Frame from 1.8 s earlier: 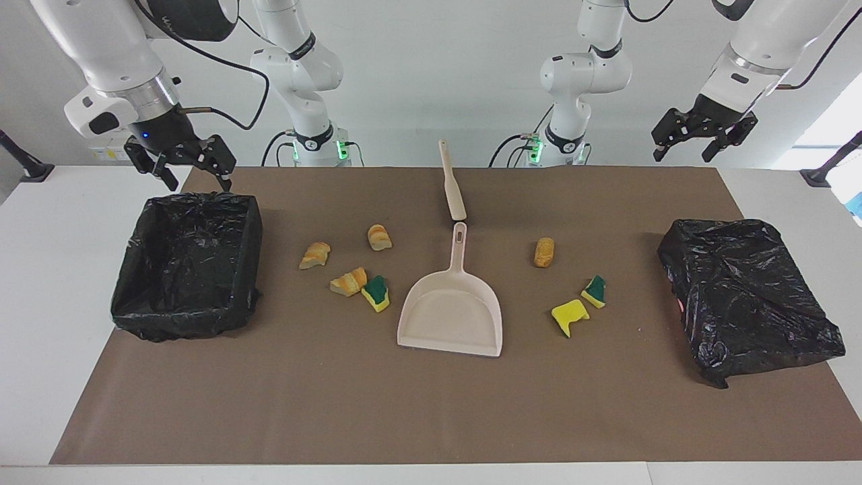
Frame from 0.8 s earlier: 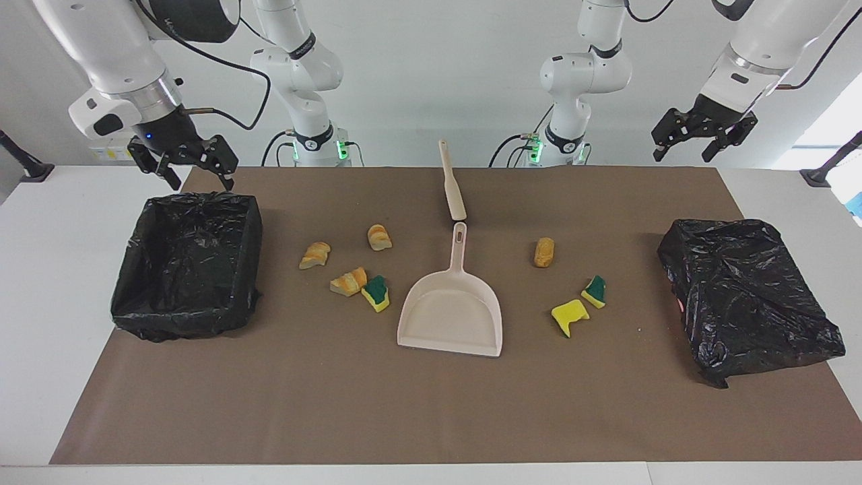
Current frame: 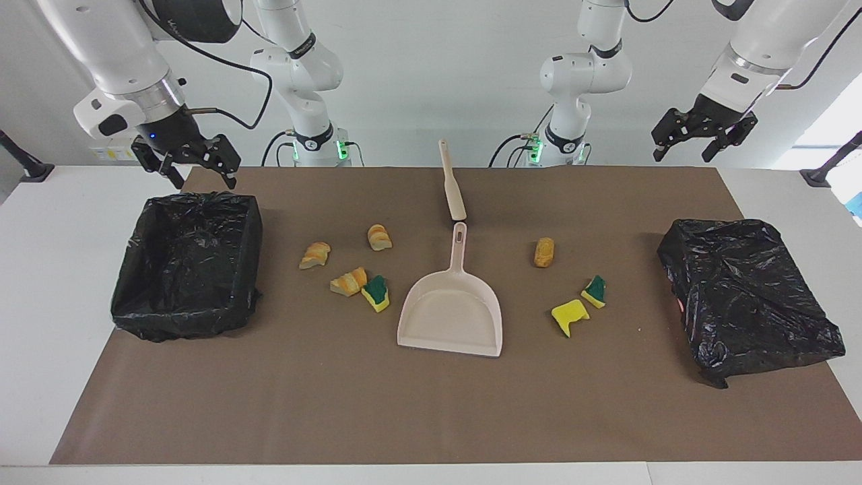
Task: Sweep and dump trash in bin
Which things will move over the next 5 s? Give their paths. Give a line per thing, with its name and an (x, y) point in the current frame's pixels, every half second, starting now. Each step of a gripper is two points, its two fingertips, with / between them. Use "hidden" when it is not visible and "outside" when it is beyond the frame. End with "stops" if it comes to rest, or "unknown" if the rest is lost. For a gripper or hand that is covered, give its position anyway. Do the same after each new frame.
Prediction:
beige hand brush: (453, 187) (453, 187) (453, 187) (453, 187) (453, 187) (453, 187) (453, 187) (453, 187) (453, 187) (462, 189) (497, 199)
robot's left gripper: (660, 158)/(705, 158) (658, 158)/(704, 158) (596, 138)/(639, 139) (525, 123)/(564, 124) (473, 142)/(508, 142) (441, 165)/(472, 163) (430, 166)/(460, 163) (429, 167)/(458, 164) (434, 171)/(461, 167) (445, 166)/(454, 164) (473, 164)/(482, 163)
robot's right gripper: (183, 185)/(231, 186) (185, 185)/(233, 185) (185, 184)/(233, 184) (188, 183)/(236, 183) (188, 182)/(236, 182) (190, 181)/(237, 181) (192, 179)/(239, 179) (192, 179)/(239, 179) (192, 178)/(239, 178) (192, 178)/(239, 178) (220, 179)/(265, 182)

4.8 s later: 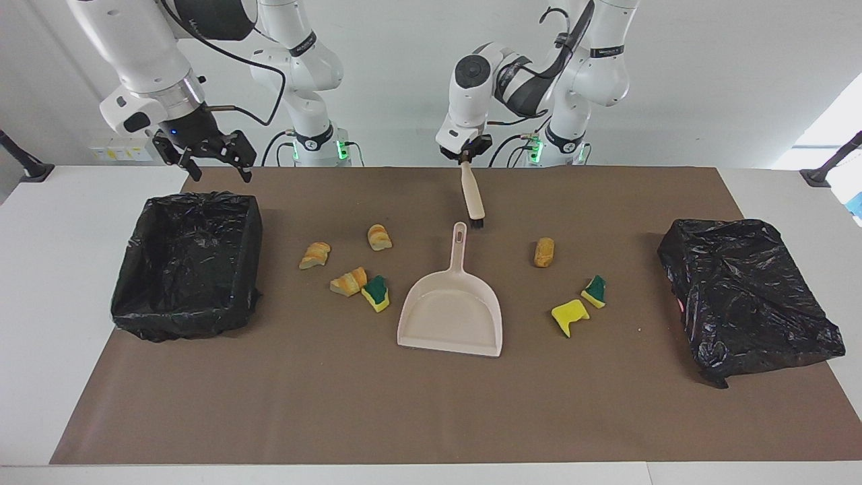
beige hand brush: (471, 191) (552, 214) (632, 237) (646, 260) (640, 264) (638, 264) (637, 264) (632, 268) (618, 277) (593, 278) (563, 274)
beige dustpan: (451, 304) (451, 304) (451, 304) (451, 304) (451, 304) (447, 304) (442, 300) (436, 291) (429, 282) (415, 274) (415, 272)
yellow sponge piece: (570, 317) (570, 317) (570, 317) (570, 317) (570, 317) (570, 317) (570, 317) (570, 317) (569, 317) (565, 318) (547, 320)
green and yellow sponge piece: (594, 291) (594, 291) (594, 291) (594, 291) (594, 291) (594, 291) (594, 291) (594, 291) (589, 291) (573, 292) (545, 288)
robot's left gripper: (457, 163)/(466, 162) (524, 172)/(534, 171) (611, 204)/(621, 203) (627, 231)/(637, 231) (627, 233)/(637, 232) (626, 232)/(636, 232) (624, 232)/(634, 232) (621, 236)/(631, 236) (607, 248)/(617, 247) (579, 251)/(588, 250) (552, 246)/(562, 246)
robot's right gripper: (200, 178)/(246, 179) (279, 198)/(323, 204) (367, 234)/(407, 241) (427, 250)/(464, 259) (445, 252)/(479, 259) (451, 258)/(465, 261) (442, 253)/(455, 254) (416, 239)/(428, 236) (384, 242)/(393, 234) (371, 258)/(373, 247) (372, 264)/(373, 253)

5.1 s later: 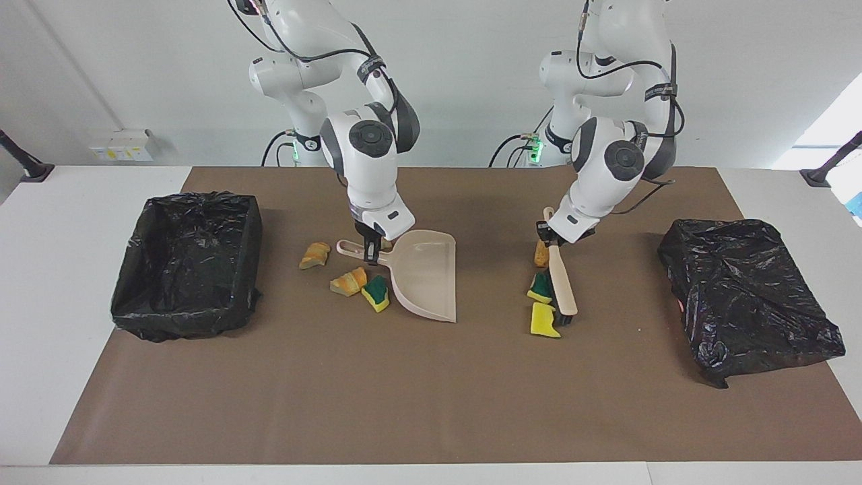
beige hand brush: (559, 273) (511, 260) (532, 270) (554, 283) (528, 293) (486, 265) (490, 244) (535, 237) (556, 235) (547, 235) (518, 242)
yellow sponge piece: (544, 321) (508, 314) (502, 312) (498, 310) (494, 307) (466, 287) (456, 279) stops
green and yellow sponge piece: (540, 287) (494, 268) (513, 280) (535, 294) (521, 297) (498, 285) (492, 261) (526, 251) hidden hidden hidden
small brown bread roll: (544, 252) (544, 252) (544, 252) (544, 252) (544, 252) (544, 252) (544, 252) (544, 252) (544, 252) (536, 253) (514, 255)
robot's left gripper: (548, 245)/(557, 245) (504, 226)/(514, 227) (498, 213)/(508, 213) (541, 253)/(551, 253) (519, 262)/(529, 262) (486, 234)/(495, 236) (481, 213)/(491, 215) (513, 197)/(523, 198) (552, 198)/(561, 197) (531, 209)/(539, 208) (494, 217)/(502, 216)

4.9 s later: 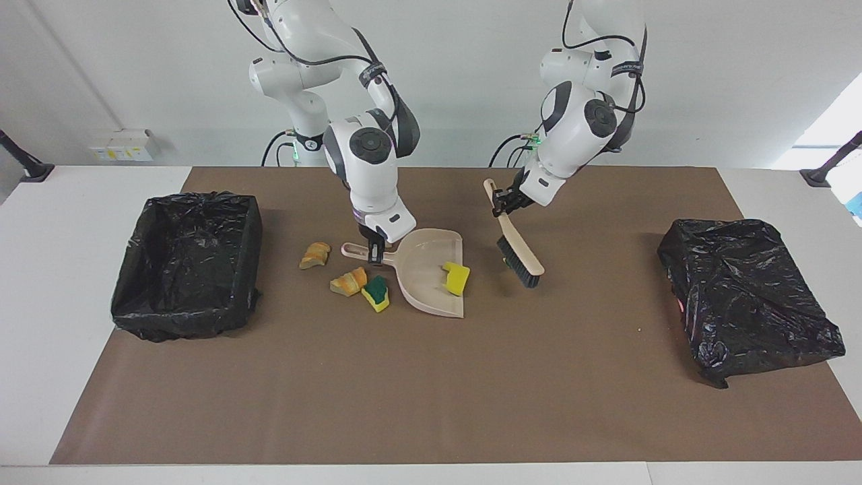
beige hand brush: (516, 243) (528, 237) (539, 231) (542, 228) (510, 233) (476, 228) (479, 224) (508, 213) (517, 207) (510, 206) (475, 213)
beige dustpan: (422, 269) (422, 269) (422, 269) (424, 268) (432, 263) (438, 261) (437, 261) (435, 264) (415, 270) (382, 277) (304, 260)
yellow sponge piece: (455, 279) (455, 279) (455, 279) (456, 278) (452, 273) (434, 270) (430, 272) (428, 274) (407, 280) (374, 289) (295, 273)
green and yellow sponge piece: hidden hidden hidden (484, 271) (477, 272) (458, 275) (455, 277) (453, 280) (433, 286) (402, 293) (324, 276)
small brown bread roll: (513, 255) (517, 256) (521, 257) (522, 258) (503, 261) (474, 267) (468, 266) (466, 269) (447, 274) (417, 279) (339, 259)
robot's left gripper: (496, 215)/(504, 214) (501, 215)/(509, 214) (542, 193)/(551, 190) (526, 205)/(535, 203) (493, 208)/(502, 207) (462, 201)/(471, 201) (467, 195)/(476, 195) (499, 181)/(509, 182) (517, 175)/(527, 175) (497, 177)/(506, 177) (459, 187)/(468, 187)
robot's right gripper: (378, 265)/(379, 254) (378, 264)/(379, 254) (378, 264)/(379, 254) (378, 264)/(379, 254) (389, 260)/(389, 250) (393, 258)/(393, 248) (391, 259)/(392, 249) (390, 261)/(391, 251) (380, 269)/(381, 259) (325, 279)/(326, 268) (246, 266)/(248, 253)

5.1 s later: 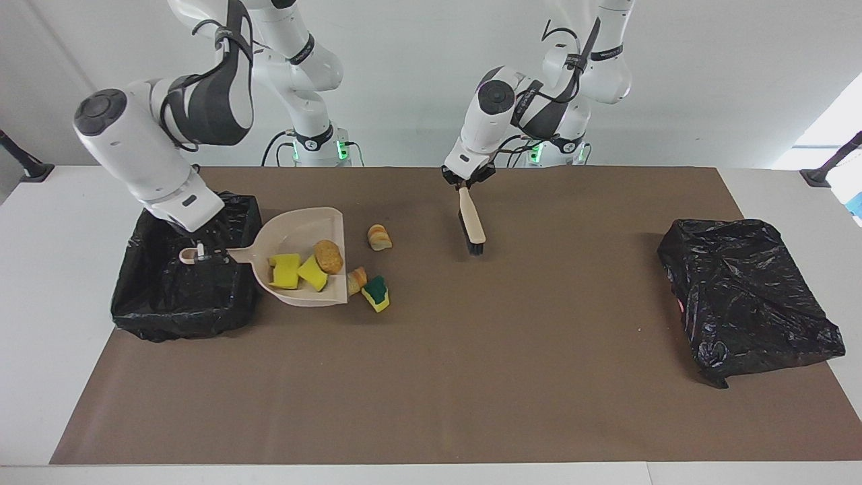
beige dustpan: (292, 257) (194, 239) (129, 226) (112, 218) (104, 209) (106, 205) (134, 211) (196, 233) (258, 266) (328, 294) (403, 316)
yellow sponge piece: (284, 271) (188, 251) (119, 236) (120, 235) (127, 232) (155, 249) (176, 269) stops
green and yellow sponge piece: (312, 273) (215, 255) (147, 244) (163, 256) (175, 258) (179, 253) (179, 252) hidden hidden (179, 252) (179, 252)
small brown bread roll: (327, 256) (232, 238) (167, 232) (208, 245) (230, 252) (230, 252) (230, 252) (230, 252) hidden (230, 252) (230, 252)
robot's left gripper: (457, 188)/(466, 188) (453, 191)/(462, 190) (449, 194)/(457, 193) (445, 196)/(463, 195) (455, 205)/(487, 201) (515, 198)/(551, 196) (588, 183)/(626, 189) (623, 153)/(667, 158) (635, 159)/(678, 163) (638, 171)/(682, 175) (638, 171)/(681, 175)
robot's right gripper: (233, 264)/(235, 252) (128, 242)/(131, 231) (58, 218)/(62, 206) (39, 208)/(43, 194) (27, 189)/(32, 175) (34, 183)/(37, 169) (45, 178)/(50, 164) (128, 199)/(138, 188) (211, 215)/(225, 208) (301, 238)/(316, 234) (394, 262)/(408, 261)

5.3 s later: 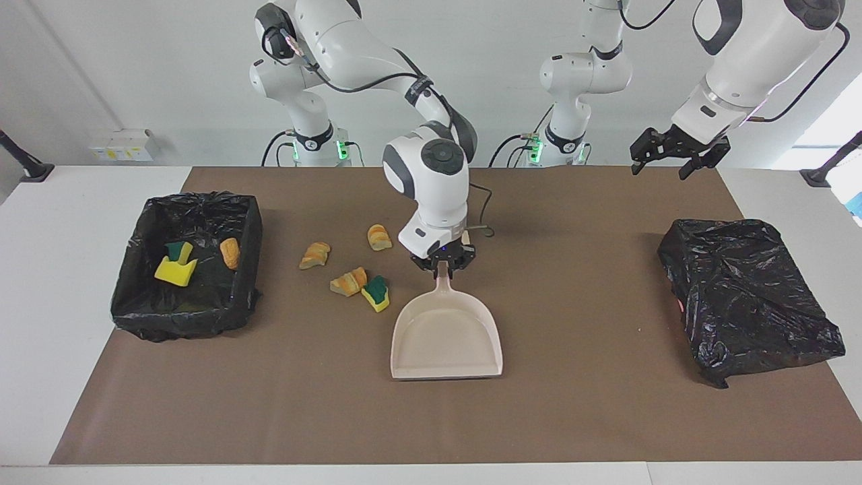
beige hand brush: (457, 216) (457, 216) (457, 216) (457, 216) (457, 216) (457, 216) (455, 215) (440, 213) (378, 217) (326, 235) (282, 251)
beige dustpan: (446, 329) (462, 335) stops
robot's left gripper: (637, 171)/(681, 175) (637, 171)/(681, 175) (638, 173)/(682, 177) (637, 174)/(682, 178) (605, 207)/(649, 210) (519, 247)/(562, 250) (461, 267)/(501, 271) (444, 271)/(482, 274) (438, 269)/(474, 272) (448, 270)/(475, 271) (456, 271)/(468, 272)
robot's right gripper: (438, 278)/(451, 277) (446, 279)/(477, 278) (438, 233)/(477, 232) (434, 191)/(468, 189) (434, 181)/(461, 179) (438, 186)/(462, 183) (446, 187)/(455, 186) (434, 182)/(443, 182) (380, 179)/(389, 180) (325, 196)/(335, 197) (283, 212)/(293, 213)

